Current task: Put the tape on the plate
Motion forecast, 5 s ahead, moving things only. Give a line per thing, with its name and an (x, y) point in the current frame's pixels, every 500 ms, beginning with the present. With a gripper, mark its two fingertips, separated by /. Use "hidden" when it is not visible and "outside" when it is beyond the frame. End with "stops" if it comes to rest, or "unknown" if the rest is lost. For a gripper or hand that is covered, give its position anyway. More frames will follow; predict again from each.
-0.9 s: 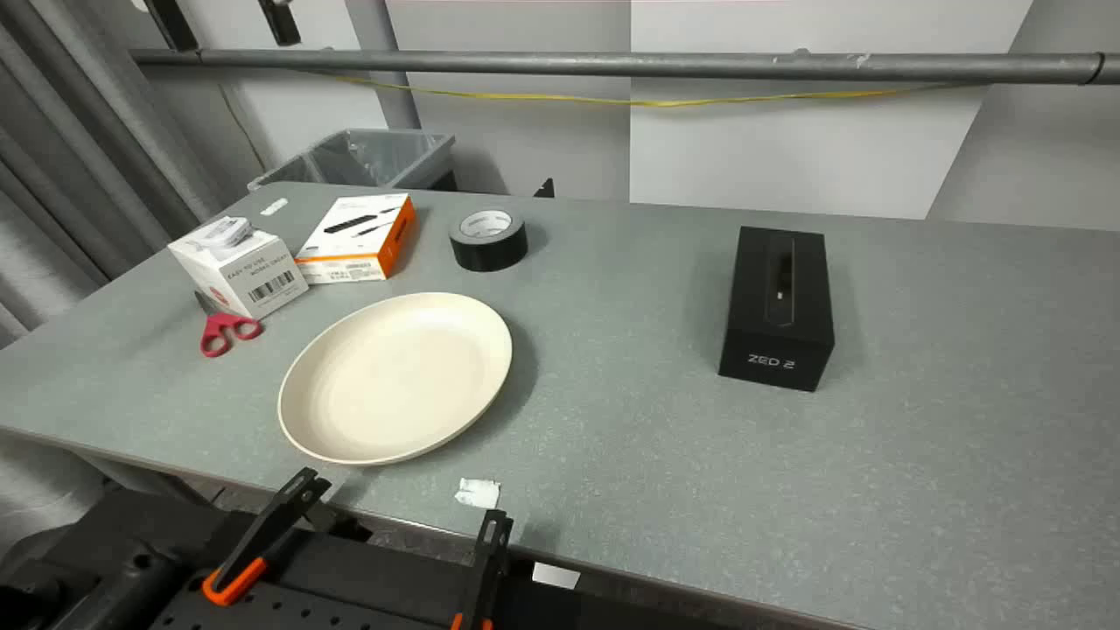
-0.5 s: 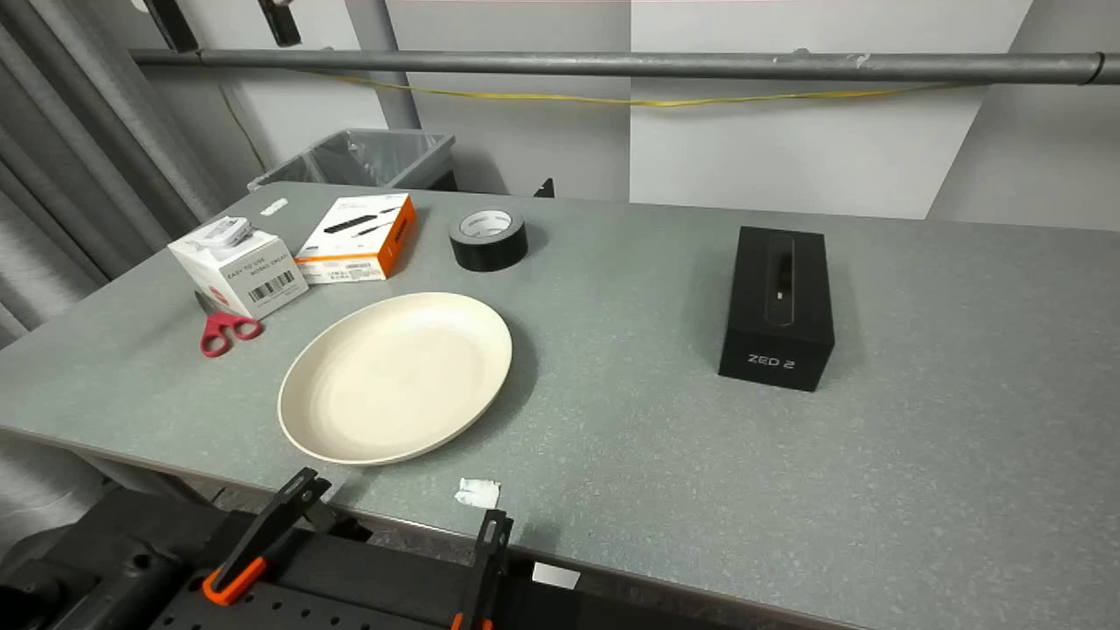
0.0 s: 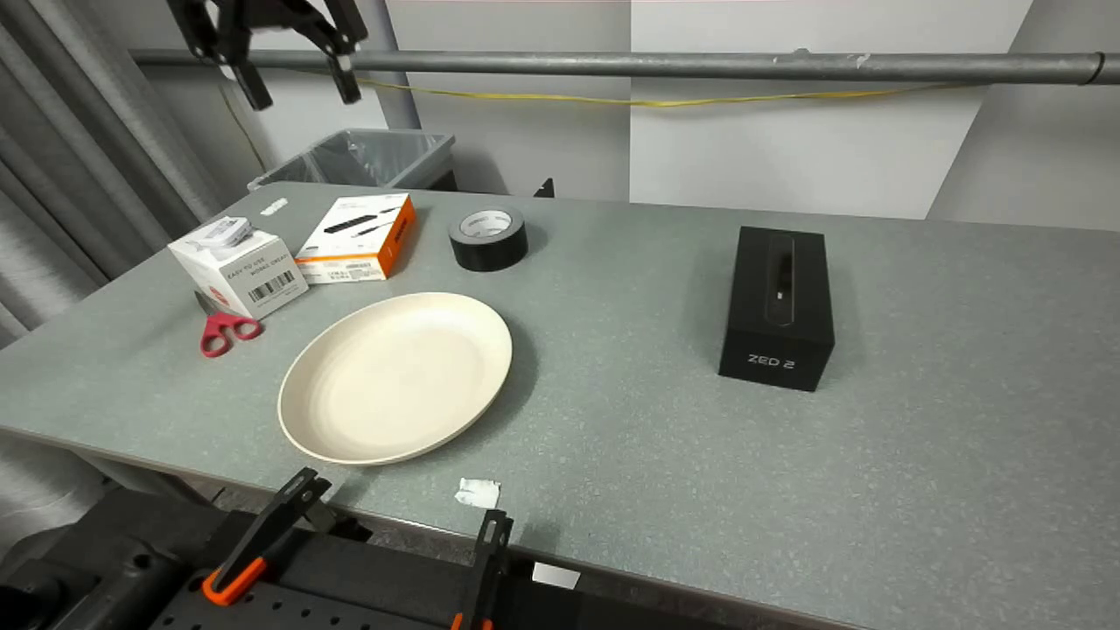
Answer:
black tape roll: (488, 240) (488, 240) (488, 240) (488, 240) (488, 240) (488, 240) (487, 236) (474, 214) (439, 211) (385, 278) (368, 329)
gripper: (353, 99)/(271, 106) (442, 191)/(379, 194) (439, 191)/(377, 194) (452, 198)/(394, 199) (467, 217)/(415, 216) (479, 232)/(434, 230) (474, 237)/(456, 236) (463, 218)/(451, 218) (422, 202)/(407, 203) (350, 293)/(330, 297) (337, 336)/(317, 341)

